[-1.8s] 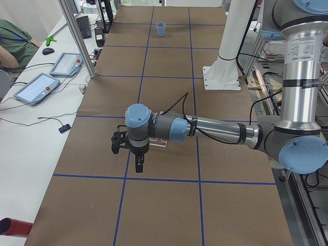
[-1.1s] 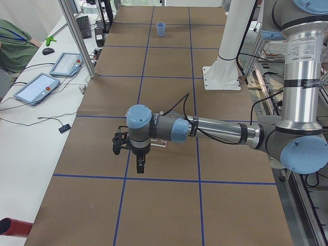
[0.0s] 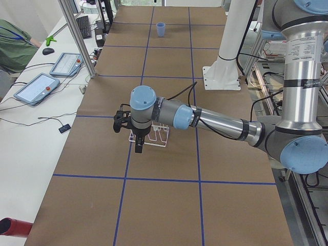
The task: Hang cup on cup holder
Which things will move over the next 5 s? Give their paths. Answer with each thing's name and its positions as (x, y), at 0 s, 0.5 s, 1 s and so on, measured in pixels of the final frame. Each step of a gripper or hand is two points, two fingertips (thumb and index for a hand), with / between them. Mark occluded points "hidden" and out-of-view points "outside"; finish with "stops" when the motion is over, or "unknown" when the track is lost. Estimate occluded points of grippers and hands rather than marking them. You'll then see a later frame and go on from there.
light blue cup: (161, 30) (161, 30) (161, 30) (161, 30) (161, 30) (160, 29) (156, 26) (153, 23) (152, 22) (159, 26) (166, 29)
robot's left gripper: (139, 150)/(142, 133) (136, 147)/(140, 130) (136, 148)/(139, 131) (136, 148)/(139, 131) (136, 148)/(139, 131) (136, 148)/(139, 131) (135, 147)/(139, 130) (127, 136)/(131, 120) (121, 122)/(125, 105) (127, 101)/(130, 85) (135, 75)/(136, 59)
robot's right gripper: (156, 3)/outside (155, 12)/(154, 9) (158, 19)/(156, 17) (160, 24)/(157, 21) (161, 25)/(158, 22) (160, 26)/(159, 25) (158, 25)/(158, 24) (152, 19)/(152, 19) (151, 19)/(151, 19) (157, 24)/(157, 24) (166, 31)/(166, 31)

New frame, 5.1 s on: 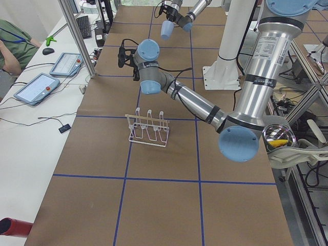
light blue cup: (167, 30) (170, 27) (171, 25) (172, 24) (172, 23) (173, 22) (173, 22) (173, 23) (174, 24) (167, 28) (159, 32)
robot's left gripper: (137, 70)/(138, 53) (152, 49)/(152, 33) (161, 42)/(158, 26) (166, 39)/(163, 24) (168, 37)/(165, 23) (171, 35)/(167, 21) (172, 34)/(169, 20) (172, 33)/(170, 23) (173, 34)/(171, 24) (170, 34)/(168, 24) (162, 36)/(161, 26)
robot's right gripper: (168, 32)/(167, 32) (170, 31)/(170, 31) (170, 29)/(170, 29) (170, 27)/(170, 28) (170, 26)/(170, 27) (170, 26)/(170, 27) (170, 26)/(170, 27) (171, 24)/(170, 27) (174, 17)/(169, 29) (171, 18)/(167, 29) (165, 17)/(161, 26)

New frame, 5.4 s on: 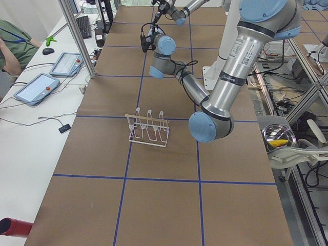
light blue cup: (154, 35) (142, 49) (131, 63) (133, 77) (134, 91) (135, 99) (136, 102) (137, 107) (138, 112) (138, 114) (138, 114)
human hand on the left: outside outside outside outside (18, 50)/(24, 54) (18, 49)/(24, 53) (17, 48)/(23, 52) (17, 48)/(23, 51) (17, 48)/(23, 52) (16, 47)/(21, 51) (14, 45)/(16, 50)
robot's left gripper: (153, 44)/(152, 33) (140, 56)/(140, 45) (128, 69)/(130, 59) (124, 80)/(128, 71) (130, 93)/(133, 85) (133, 97)/(137, 89) (133, 101)/(137, 93) (135, 105)/(138, 97) (133, 106)/(137, 97) (129, 110)/(134, 100) (131, 140)/(134, 124)
robot's right gripper: (154, 17)/(151, 24) (143, 14)/(142, 14) (143, 8)/(141, 4) (150, 8)/(149, 3) (155, 8)/(154, 3) (156, 8)/(155, 3) (157, 9)/(156, 4) (157, 9)/(157, 4) (158, 9)/(157, 4) (160, 8)/(159, 3) (161, 6)/(161, 1)

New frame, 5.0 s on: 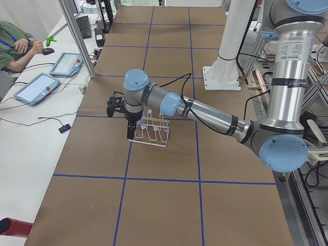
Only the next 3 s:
human hand on the left: (14, 45)/(16, 50) outside outside outside outside outside (2, 29)/(0, 25)
robot's left gripper: (131, 137)/(133, 122) (140, 164)/(139, 146) (144, 181)/(144, 162) stops

